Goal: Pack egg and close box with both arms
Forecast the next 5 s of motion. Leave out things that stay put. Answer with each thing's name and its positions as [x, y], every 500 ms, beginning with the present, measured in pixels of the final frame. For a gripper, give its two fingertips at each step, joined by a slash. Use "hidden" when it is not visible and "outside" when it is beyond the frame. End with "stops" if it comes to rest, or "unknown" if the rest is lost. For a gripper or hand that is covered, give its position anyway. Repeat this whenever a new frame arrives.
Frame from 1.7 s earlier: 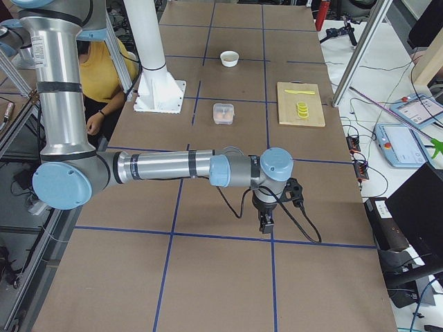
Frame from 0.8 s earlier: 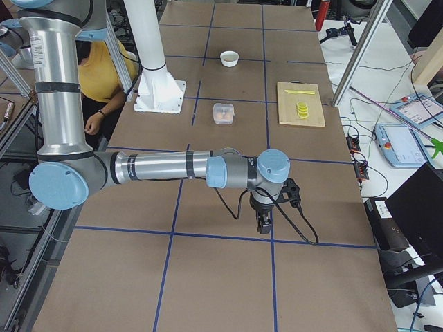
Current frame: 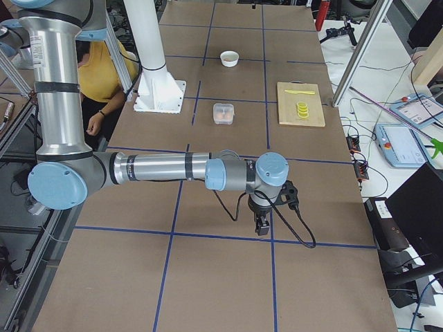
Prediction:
left gripper: [253, 9]/[254, 7] [245, 24]/[246, 22] [237, 40]/[238, 38] [232, 50]/[232, 48] [229, 55]/[230, 52] [228, 58]/[229, 56] stops

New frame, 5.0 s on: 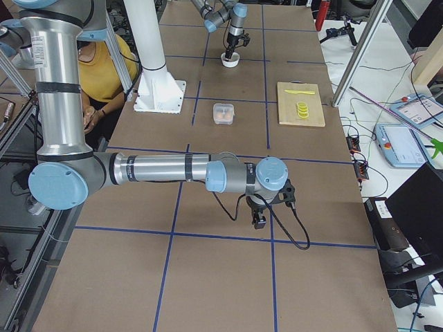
brown egg: [228, 59] [231, 62] [233, 65] [236, 68] [233, 79] [229, 90] [225, 101] [223, 105] [221, 108] stops
left gripper: [227, 60]/[228, 58] [230, 63]/[231, 61] [233, 66]/[234, 64] [236, 69]/[237, 66] [233, 80]/[233, 77] [229, 91]/[230, 88] [225, 102]/[226, 99] [223, 103]/[224, 100] [222, 103]/[223, 100] [229, 96]/[231, 92] [237, 85]/[240, 82]
right gripper: [260, 228]/[258, 225] [260, 227]/[258, 224] [261, 226]/[259, 223] [262, 226]/[260, 222] [262, 225]/[260, 222] [262, 225]/[260, 222] [262, 225]/[260, 222] [262, 225]/[260, 222] [262, 225]/[260, 221] [258, 204]/[258, 201] [252, 180]/[252, 177]

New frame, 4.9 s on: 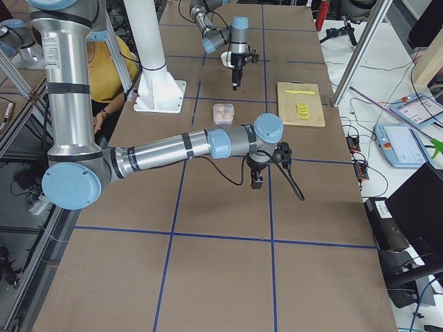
left gripper: [235, 90]/[237, 86] [243, 73]/[247, 70] [251, 57]/[256, 55] [253, 56]/[258, 53] [257, 47]/[263, 44] [260, 40]/[267, 37] outside outside outside outside outside
right gripper: [256, 189]/[256, 185] [243, 159]/[243, 155] [230, 129]/[230, 126] [226, 105]/[227, 103] [231, 113]/[230, 110] [240, 129]/[238, 126] [258, 164]/[255, 160] [275, 198]/[272, 195] [279, 221]/[277, 217] [271, 232]/[269, 228] [268, 233]/[267, 229]

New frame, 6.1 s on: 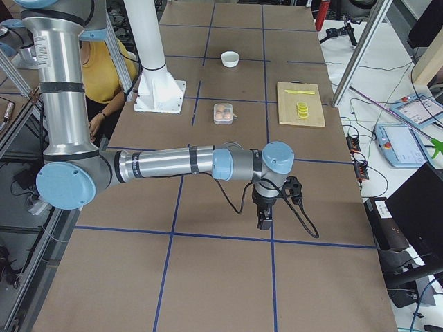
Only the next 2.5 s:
right gripper: [264, 230]/[263, 226] [264, 227]/[263, 223] [264, 224]/[263, 221] [265, 222]/[264, 219] [265, 220]/[264, 217] [265, 218]/[264, 215]

